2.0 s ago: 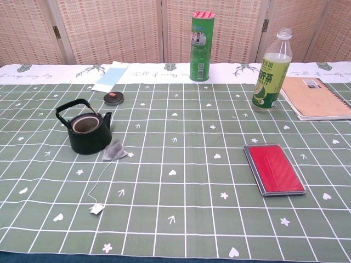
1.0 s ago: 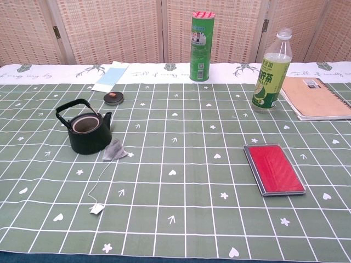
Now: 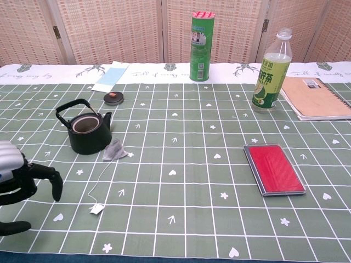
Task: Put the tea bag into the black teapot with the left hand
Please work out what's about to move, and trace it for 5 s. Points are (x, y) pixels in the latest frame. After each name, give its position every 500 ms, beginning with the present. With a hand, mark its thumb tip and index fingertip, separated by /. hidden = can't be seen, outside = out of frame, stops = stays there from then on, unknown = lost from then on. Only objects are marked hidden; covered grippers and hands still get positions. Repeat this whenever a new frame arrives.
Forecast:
tea bag: (114, 151) (114, 151) (114, 151) (114, 151) (114, 151) (114, 151) (114, 151) (114, 151) (114, 151) (98, 147) (73, 132)
left robot hand: (30, 225)/(57, 201) (63, 220)/(86, 196) (84, 220)/(105, 196) (91, 220)/(109, 199) (96, 219)/(107, 202) (97, 211)/(102, 203) (94, 207)/(98, 205) (89, 196)/(92, 196) (76, 158)/(78, 157) (63, 96)/(66, 95) (61, 55)/(63, 54)

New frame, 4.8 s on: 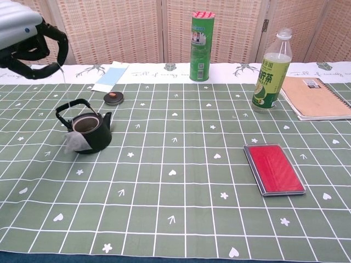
tea bag: (76, 142) (70, 121) (84, 117) (97, 114) (92, 115) (86, 117) (73, 118) (76, 121) stops
left robot hand: (59, 65)/(61, 65) (64, 43)/(66, 43) (52, 52)/(54, 52) (35, 64)/(36, 63) (20, 86)/(22, 84) (6, 106)/(7, 104) outside (0, 130)/(1, 128) (0, 122)/(1, 102) (3, 116)/(12, 77) (37, 131)/(70, 105)

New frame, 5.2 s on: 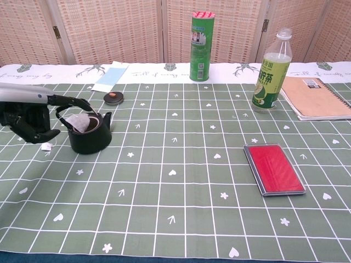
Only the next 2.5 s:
tea bag: (78, 122) (78, 122) (79, 123) (81, 129) stops
left robot hand: (60, 131)/(91, 110) (62, 137)/(90, 117) (54, 138)/(82, 118) (55, 150)/(84, 130) (65, 143)/(92, 122) (30, 99)/(62, 72)

